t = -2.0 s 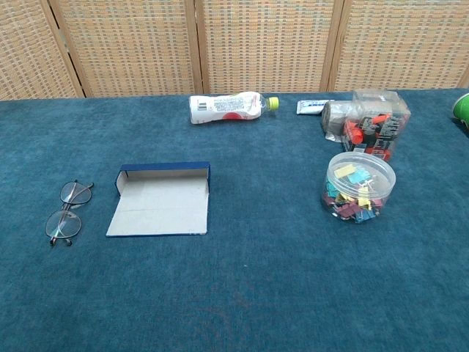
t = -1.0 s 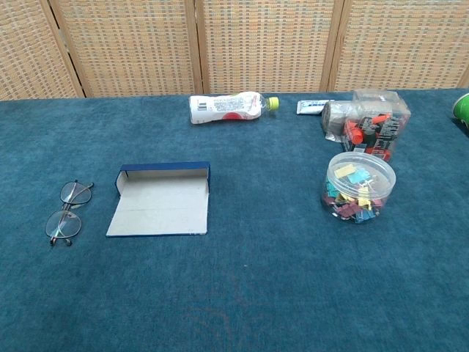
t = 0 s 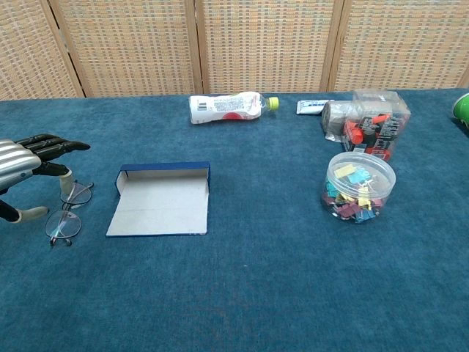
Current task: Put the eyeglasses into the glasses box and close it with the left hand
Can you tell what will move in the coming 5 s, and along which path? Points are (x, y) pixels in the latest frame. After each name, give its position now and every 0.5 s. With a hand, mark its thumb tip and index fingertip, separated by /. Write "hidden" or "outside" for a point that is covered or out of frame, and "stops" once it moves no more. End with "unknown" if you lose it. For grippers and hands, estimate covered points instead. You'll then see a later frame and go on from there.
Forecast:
thin-framed eyeglasses: (69, 212) (70, 211) (68, 213) (64, 210) (84, 184) (134, 171) (161, 183) (165, 187) (161, 184) (161, 184) (160, 188)
left robot hand: (48, 210)/(68, 194) (55, 212)/(71, 201) (59, 213)/(67, 206) (59, 208)/(62, 204) (76, 183)/(79, 177) (127, 168)/(130, 162) (158, 181)/(158, 175) (162, 184)/(162, 179) (160, 182)/(159, 177) (160, 182)/(158, 177) (160, 186)/(169, 147)

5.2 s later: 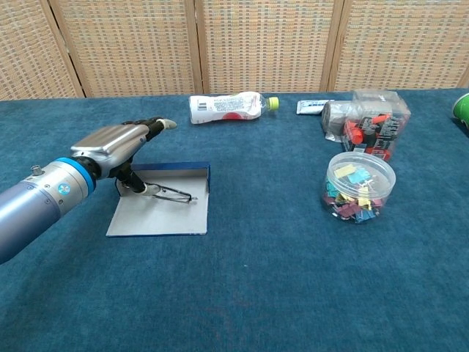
thin-framed eyeglasses: (159, 191) (160, 193) (160, 193) (161, 193) (164, 186) (163, 183) stops
left robot hand: (160, 188)/(176, 126) (151, 183)/(167, 117) (152, 196)/(179, 125) (173, 202)/(202, 137) (183, 187)/(207, 123) (171, 182)/(194, 120) (139, 201)/(166, 147) (124, 231)/(148, 194) (136, 238)/(158, 202) (143, 235)/(162, 201) (145, 231)/(163, 204)

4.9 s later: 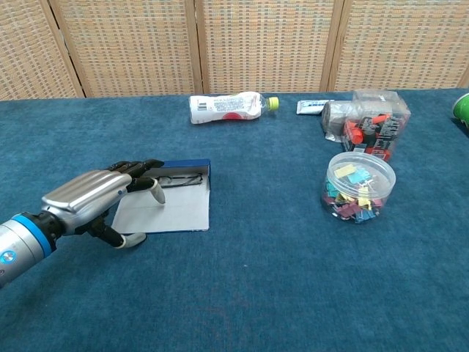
thin-framed eyeglasses: (163, 181) (168, 173) (172, 169) (172, 169) (170, 175) (132, 193) (76, 210) (53, 226) (60, 227) hidden hidden
blue glasses box: (163, 197) (166, 184) (169, 175) (169, 173) (167, 178) (130, 194) (73, 209) (51, 227) (57, 227) stops
left robot hand: (146, 235)/(163, 203) (141, 214)/(161, 198) (141, 191)/(158, 180) (146, 177)/(158, 169) (146, 185)/(152, 177) (97, 188)/(107, 181) (35, 199)/(48, 191) (9, 220)/(22, 213) (34, 210)/(47, 208) (39, 210)/(77, 171) (27, 214)/(74, 156)

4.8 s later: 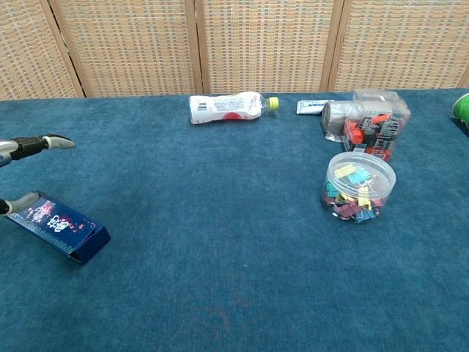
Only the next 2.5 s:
left robot hand: (39, 195)/(75, 146) (10, 242)/(73, 171) (28, 250)/(91, 182) (45, 244)/(99, 189) (51, 239)/(97, 193) (54, 237)/(95, 196)

